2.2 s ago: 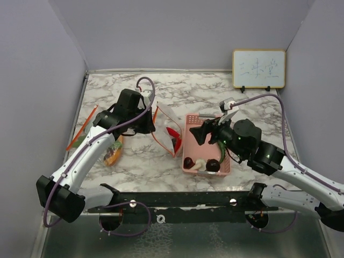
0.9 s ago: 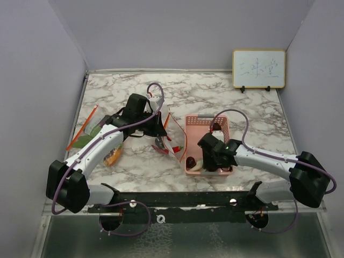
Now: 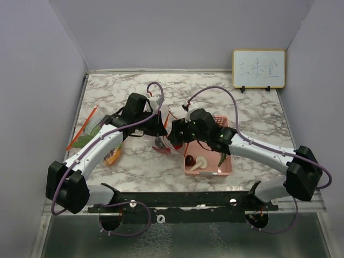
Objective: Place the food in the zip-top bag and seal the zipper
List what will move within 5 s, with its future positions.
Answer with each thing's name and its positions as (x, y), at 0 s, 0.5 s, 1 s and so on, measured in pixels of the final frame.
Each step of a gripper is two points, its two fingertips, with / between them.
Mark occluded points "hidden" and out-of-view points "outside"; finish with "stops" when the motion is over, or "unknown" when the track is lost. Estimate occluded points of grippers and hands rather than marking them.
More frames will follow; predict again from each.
green chili pepper: (223, 153) (222, 153) (223, 153) (213, 148) (199, 142) (182, 134) (172, 138) (167, 146) (165, 146) stops
robot's right gripper: (169, 137)/(184, 131) (192, 128)/(212, 127) (207, 143)/(225, 142) (210, 140)/(213, 140) (192, 121)/(195, 120) (171, 117)/(174, 115) (171, 121)/(180, 115) (198, 116)/(209, 117) (212, 127)/(224, 130) (213, 129)/(220, 130) (197, 126)/(204, 125)

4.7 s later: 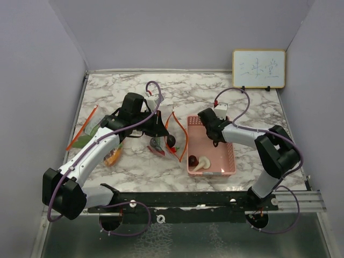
dark brown round fruit: hidden hidden (174, 139) (173, 149) stops
dark red plum: (192, 161) (192, 161) (192, 161) (192, 161) (193, 160) (188, 156) (180, 149) (177, 146) stops
white mushroom: (202, 163) (202, 163) (202, 163) (202, 163) (205, 163) (209, 163) (212, 163) (213, 162) (213, 162) (208, 154) (194, 132)
red chili pepper: (167, 149) (167, 149) (165, 150) (163, 150) (163, 150) (162, 151) (161, 151) stops
robot's right gripper: (214, 129)/(221, 130) (184, 125)/(190, 122) (170, 134)/(183, 125) (191, 144)/(209, 141) (190, 159)/(205, 156) (192, 158)/(199, 156) (180, 142)/(185, 139) (179, 139)/(194, 133) (204, 165)/(224, 165) (209, 166)/(216, 167) (190, 143)/(192, 143)

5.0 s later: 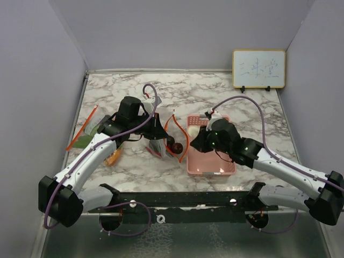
clear zip-top bag with orange zipper: (167, 138) (167, 138) (168, 138) (168, 138) (173, 130) (174, 139) (175, 153) (176, 156) (175, 155) (175, 155) (171, 154)
dark round fruit: (169, 141) hidden hidden hidden (177, 134) (174, 144) (171, 156) (174, 157) (173, 156) (173, 155) (169, 154)
green chili pepper: (163, 147) (163, 147) (163, 147) (164, 147) (167, 146) (157, 163) (159, 164) (159, 160) (158, 161) (157, 162) (154, 162)
dark brown round fruit: (170, 148) hidden hidden hidden (178, 141) (172, 150) (166, 164) (169, 163) (167, 162) (166, 161) (162, 160)
dark red plum: (177, 148) (178, 148) (179, 147) (179, 148) (182, 144) (191, 144) (190, 149) (191, 157) (191, 155) (191, 154) (188, 154)
white mushroom: (194, 132) (177, 135) (172, 143) (172, 143) (175, 140) (181, 149) (182, 159) (180, 164) (179, 163) (179, 162) (176, 161)
red chili pepper: (159, 152) (159, 152) (159, 152) (159, 152) hidden (156, 143) (153, 163) (155, 157) (154, 158) (154, 159) (150, 158)
gray toy fish: (157, 147) (157, 147) (157, 147) (159, 146) (163, 144) (166, 165) (168, 162) (170, 163) (168, 162) (167, 161) (163, 160)
robot's left gripper: (168, 135)/(168, 135) (168, 135)/(168, 135) (168, 135)/(169, 135) (169, 134)/(169, 134) (157, 121)/(171, 128) (145, 115)/(158, 134) (160, 128)/(165, 144) (168, 134)/(169, 137) (169, 140)/(169, 140) stops
robot's right gripper: (191, 143)/(192, 143) (170, 142)/(176, 138) (175, 125)/(184, 122) (170, 119)/(175, 118) (173, 109)/(174, 108) (166, 121)/(166, 120) (169, 137)/(169, 136) (168, 139)/(168, 137) (169, 141)/(169, 138) (168, 140)/(168, 133) (169, 139)/(169, 138)

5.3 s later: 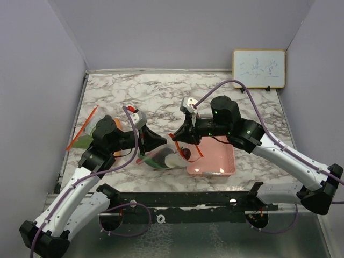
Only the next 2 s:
clear zip-top bag with orange zipper: (169, 153) (167, 149) (161, 143) (147, 139) (142, 134)
dark round fruit: (167, 154) (164, 150) (158, 144) (145, 145) (136, 140)
green chili pepper: (152, 163) (149, 159) (145, 154) (132, 151) (127, 150)
dark brown round fruit: (160, 159) (157, 156) (153, 152) (142, 150) (136, 144)
dark red plum: (185, 154) (183, 149) (178, 143) (165, 139) (155, 130)
white mushroom: (174, 161) (172, 156) (166, 150) (153, 145) (146, 138)
red chili pepper: (147, 158) (146, 154) (142, 149) (131, 147) (125, 145)
gray toy fish: (161, 160) (159, 156) (155, 152) (147, 151) (140, 144)
robot's left gripper: (167, 139)/(167, 140) (167, 135)/(167, 136) (153, 125)/(153, 125) (126, 117)/(126, 117) (127, 114)/(137, 114)
robot's right gripper: (173, 137)/(174, 135) (166, 138)/(166, 137) (173, 136)/(173, 134) (179, 141)/(180, 140) (177, 141)/(191, 128)

